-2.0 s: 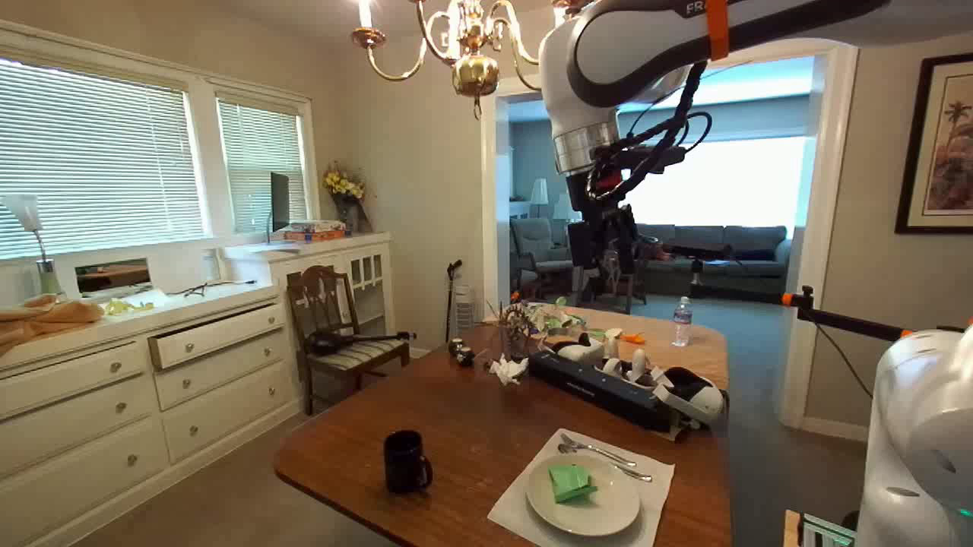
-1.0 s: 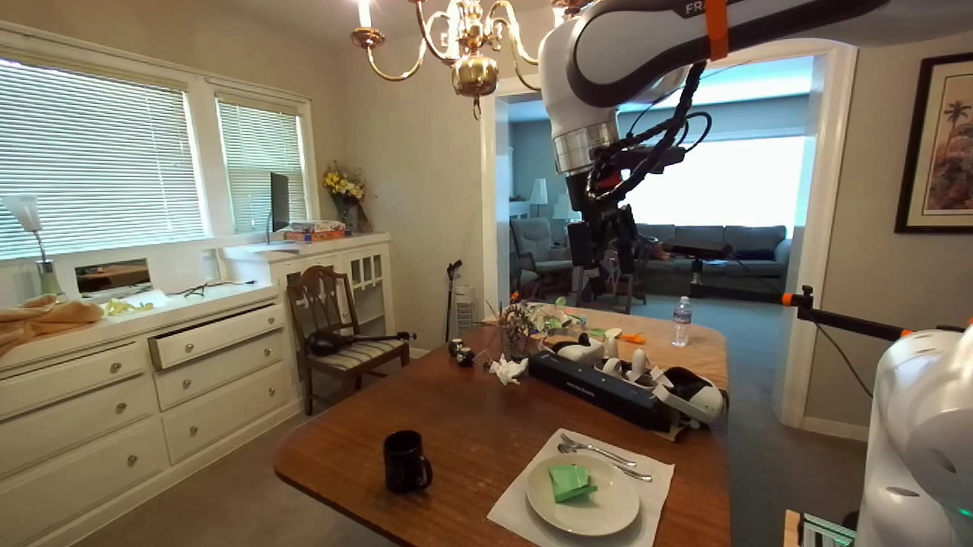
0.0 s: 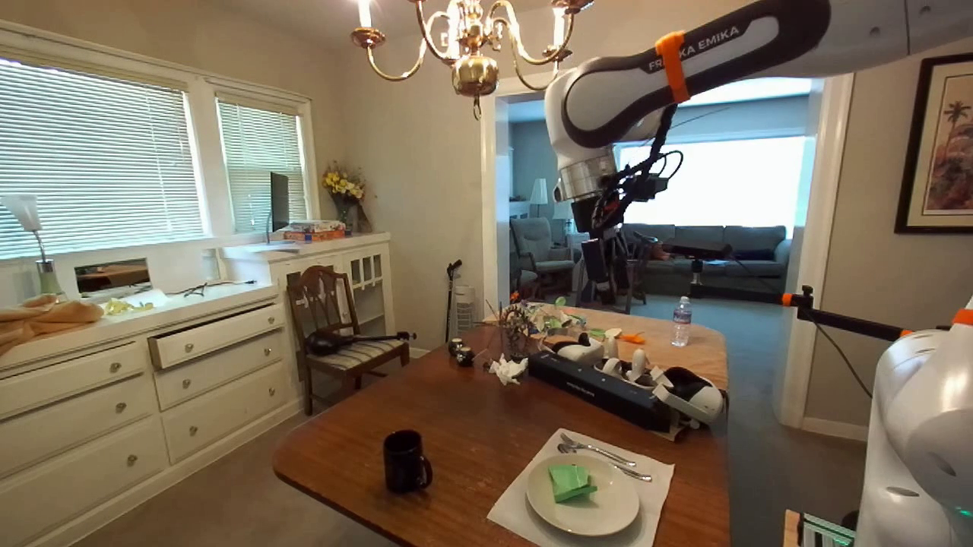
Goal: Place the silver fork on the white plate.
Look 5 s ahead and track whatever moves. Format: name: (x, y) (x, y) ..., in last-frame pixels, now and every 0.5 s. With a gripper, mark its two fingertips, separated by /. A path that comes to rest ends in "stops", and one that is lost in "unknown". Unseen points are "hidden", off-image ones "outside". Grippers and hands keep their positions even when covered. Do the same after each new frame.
gripper: (625, 289)/(613, 304) (619, 310)/(608, 323) (642, 352)/(625, 365) (649, 367)/(629, 381) (643, 369)/(623, 382) (615, 390)/(596, 404) (604, 409)/(593, 426) (608, 413)/(598, 429) (608, 415)/(598, 431) (609, 428)/(599, 445) (603, 440)/(598, 450)

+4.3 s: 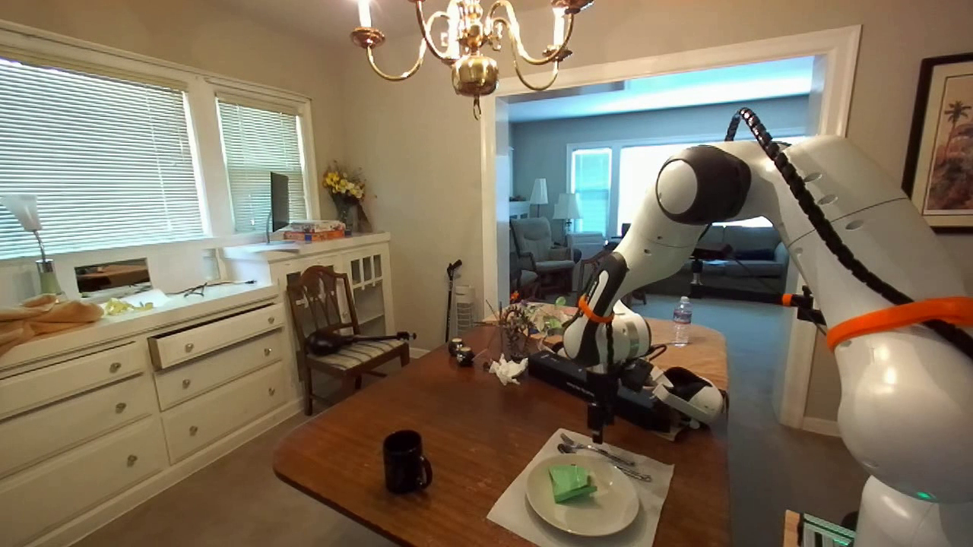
silver fork: (598, 450) (598, 450) (599, 450) (599, 449) (604, 440) (609, 431) (624, 435) (627, 440) (611, 443) (605, 447) (607, 451)
gripper: (609, 425)/(600, 442) (605, 436)/(598, 449) (603, 443)/(599, 451) (602, 448)/(600, 452) (602, 448)/(601, 450) (609, 429)/(609, 432) (635, 431)/(636, 434) (631, 440)/(633, 444) (612, 439)/(613, 443) (612, 444)/(613, 449) (613, 451)/(614, 456)

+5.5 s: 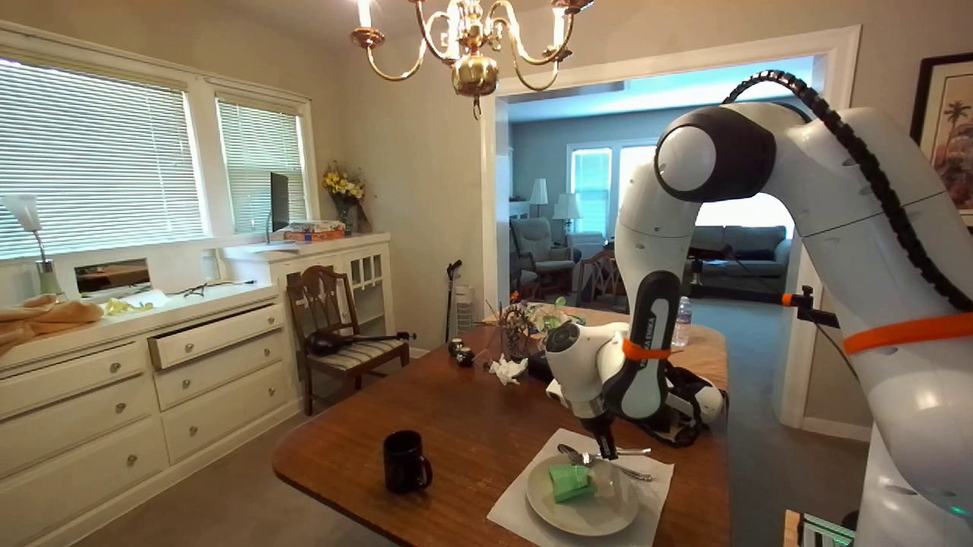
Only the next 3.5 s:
gripper: (611, 451)/(612, 456) (610, 452)/(612, 457) (609, 456)/(611, 461) (610, 463)/(612, 468) (606, 453)/(614, 473) (604, 430)/(613, 465) (631, 416)/(626, 444) (631, 390)/(611, 407)

